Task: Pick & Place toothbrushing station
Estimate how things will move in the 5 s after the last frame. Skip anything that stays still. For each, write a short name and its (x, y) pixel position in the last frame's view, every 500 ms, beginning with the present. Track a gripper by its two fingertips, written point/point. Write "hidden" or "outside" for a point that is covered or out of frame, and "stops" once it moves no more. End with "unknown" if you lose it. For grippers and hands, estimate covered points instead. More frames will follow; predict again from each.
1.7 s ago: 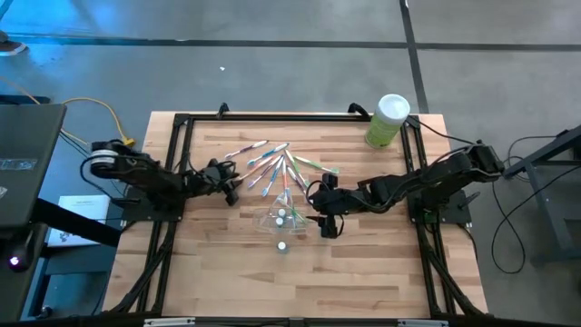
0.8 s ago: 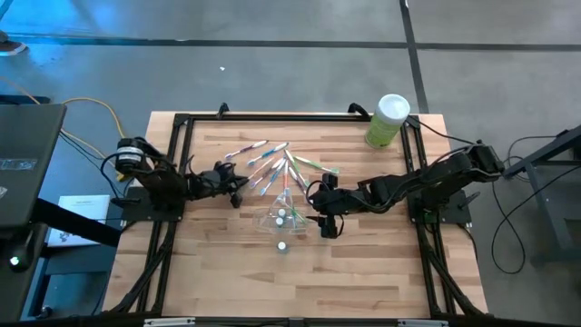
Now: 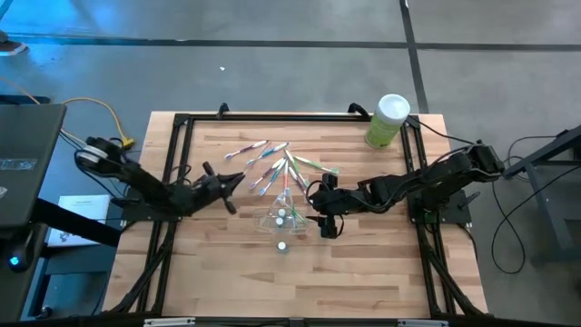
orange and white toothbrush: (254, 162) (259, 193) (264, 225) (269, 257) (274, 256) (295, 272) (306, 263) (304, 253) (302, 243) (301, 236) (301, 237)
robot's left gripper: (244, 175)/(244, 176) (248, 203)/(249, 204) (250, 241)/(250, 242) (249, 253)/(248, 254) (256, 252)/(255, 253) (278, 264)/(278, 264) (286, 254)/(286, 254) (288, 240)/(288, 241) (289, 236)/(288, 236) (289, 237)/(288, 237) (290, 241)/(289, 244)
robot's right gripper: (306, 216)/(307, 200) (305, 217)/(306, 200) (308, 232)/(307, 216) (305, 237)/(301, 220) (299, 232)/(297, 216) (301, 244)/(297, 230) (305, 260)/(300, 245) (307, 260)/(302, 246) (305, 253)/(302, 244) (302, 241)/(302, 239) (303, 244)/(303, 242)

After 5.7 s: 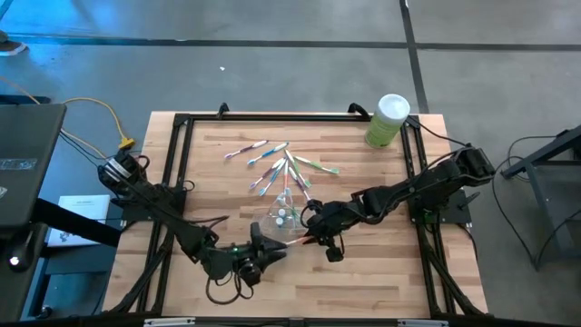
orange and white toothbrush: (301, 240) (301, 239) (302, 237) (298, 231) (295, 218) (295, 217) (295, 217) (295, 218) (294, 218) (293, 219) (278, 219)
robot's left gripper: (287, 246)/(287, 254) (268, 239)/(271, 247) (270, 242)/(266, 254) (290, 210)/(288, 228) (295, 207)/(295, 225) (295, 210)/(296, 228) (296, 214)/(296, 222) (296, 218)/(296, 220) (296, 218)/(296, 220) (295, 218)/(295, 218) (285, 221)/(285, 221)
robot's right gripper: (303, 243)/(303, 241) (304, 241)/(303, 239) (305, 235)/(305, 233) (295, 228)/(295, 226) (295, 216)/(295, 214) (295, 215)/(295, 213) (295, 215)/(295, 213) (295, 215)/(295, 213) (294, 214)/(294, 212) (294, 215)/(294, 212) (297, 217)/(301, 201)

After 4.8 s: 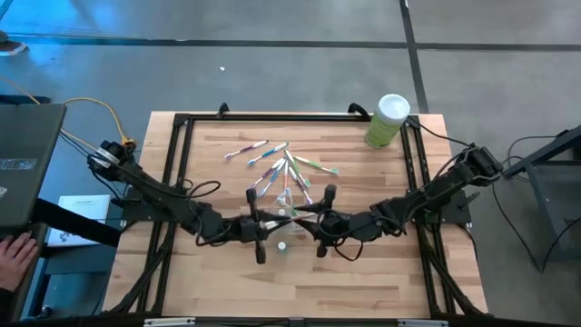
orange and white toothbrush: (290, 221) (259, 217) (226, 207) (218, 217) (211, 248) (234, 269) (251, 254) (255, 233) (257, 214) (259, 211) (262, 212)
robot's left gripper: (291, 220)/(291, 220) (261, 217)/(261, 218) (219, 196)/(219, 197) (214, 213)/(214, 214) (204, 244)/(204, 244) (233, 268)/(233, 269) (255, 245)/(255, 246) (256, 224)/(256, 224) (256, 204)/(257, 204) (260, 196)/(260, 196) (263, 201)/(263, 202)
robot's right gripper: (294, 219)/(295, 208) (303, 218)/(308, 200) (308, 207)/(314, 190) (308, 207)/(313, 190) (309, 208)/(313, 191) (309, 208)/(313, 192) (309, 210)/(313, 194) (307, 207)/(311, 191) (308, 202)/(312, 186) stops

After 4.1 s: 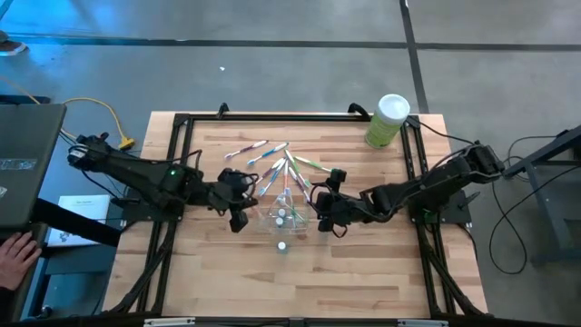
robot's left gripper: (257, 200)/(257, 200) (260, 197)/(261, 197) (263, 201)/(263, 203) (263, 200)/(265, 204) (261, 201)/(264, 209) (242, 211)/(243, 219) (240, 213)/(241, 222) (237, 221)/(238, 230) (239, 220)/(240, 229) (244, 219)/(245, 227) (244, 219)/(245, 227)
robot's right gripper: (308, 201)/(312, 185) (308, 201)/(311, 185) (308, 201)/(311, 185) (308, 201)/(311, 185) (308, 198)/(312, 182) (322, 186)/(328, 170) (326, 174)/(331, 160) (331, 160)/(337, 149) (333, 169)/(338, 158) (332, 175)/(337, 164) (330, 180)/(333, 169)

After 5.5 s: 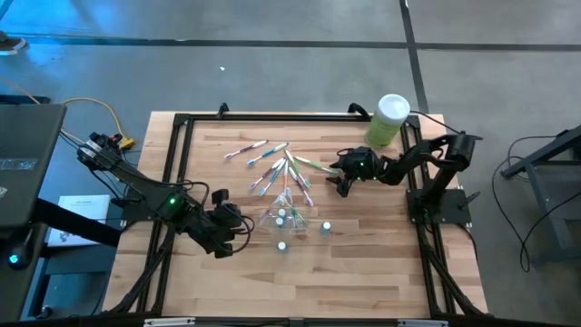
green and white toothbrush: (317, 164) (317, 163) (318, 163) (316, 166) (313, 168) (309, 181) (312, 186) (312, 191) stops
robot's left gripper: (244, 218)/(245, 227) (245, 218)/(245, 227) (245, 217)/(246, 226) (246, 210)/(248, 218) (251, 191)/(254, 199) (285, 199)/(286, 205) (302, 206)/(302, 210) (303, 205)/(303, 209) (303, 206)/(304, 210) (303, 203)/(303, 208) (305, 190)/(305, 194)
robot's right gripper: (328, 181)/(332, 170) (331, 176)/(333, 173) (332, 174)/(332, 173) (331, 173)/(331, 172) (331, 178)/(331, 177) (328, 191)/(328, 191) (329, 198)/(330, 197) (329, 203)/(329, 202) stops

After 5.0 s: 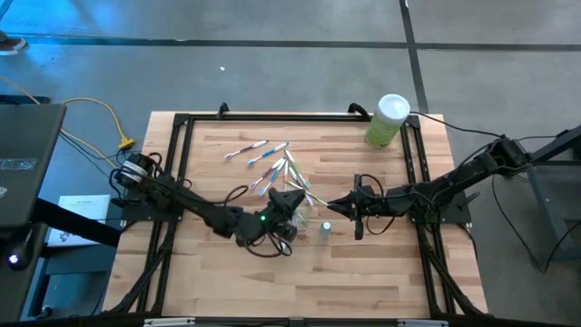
green and white toothbrush: (309, 193) (309, 193) (308, 195) (305, 207) (285, 217) (264, 212) (271, 210) (273, 206) stops
robot's left gripper: (305, 190)/(305, 194) (307, 185)/(306, 189) (306, 187)/(305, 189) (303, 195)/(303, 196) (271, 209)/(273, 212) (256, 213)/(257, 217) (265, 215)/(266, 218) (267, 210)/(267, 213) (267, 214)/(268, 217) stops
robot's right gripper: (327, 206)/(327, 205) (327, 207)/(327, 206) (327, 207)/(327, 206) (327, 212)/(327, 201) (327, 215)/(327, 194) (330, 222)/(328, 201) (329, 224)/(328, 203) (330, 226)/(327, 205) (330, 226)/(327, 205) (327, 220)/(326, 199) (327, 219)/(326, 198)

